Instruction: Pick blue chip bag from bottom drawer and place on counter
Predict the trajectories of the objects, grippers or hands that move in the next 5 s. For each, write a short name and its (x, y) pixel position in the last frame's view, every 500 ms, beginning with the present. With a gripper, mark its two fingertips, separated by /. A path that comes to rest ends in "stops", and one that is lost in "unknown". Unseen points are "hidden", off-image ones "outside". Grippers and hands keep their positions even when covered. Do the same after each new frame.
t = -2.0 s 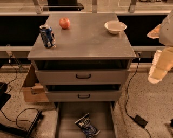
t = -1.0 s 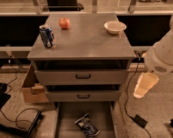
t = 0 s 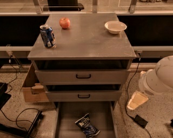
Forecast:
robot gripper: (130, 108)/(141, 73) (127, 110)/(138, 75) (118, 114)/(130, 83) (109, 118)/(122, 93) (103, 119)/(116, 97) (101, 120)/(114, 100) (99, 123)/(112, 104) (95, 128)/(108, 111) (88, 130)/(102, 116) (84, 132)/(95, 122) (82, 131)/(89, 126)

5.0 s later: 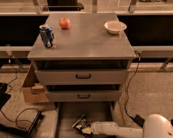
blue chip bag: (84, 127) (88, 125) (92, 120) (96, 116) (101, 109) (106, 92) (111, 69) (108, 46) (98, 31) (98, 31) (96, 32)
robot gripper: (82, 131)/(89, 126) (87, 126)/(91, 122) (92, 120)/(95, 117) (96, 117)/(100, 113) (102, 110)/(106, 105) (106, 92)/(111, 86) (111, 68)/(115, 63) (107, 45)/(111, 40) (98, 30)/(102, 26) (97, 31)/(101, 26) (96, 32)/(100, 27)

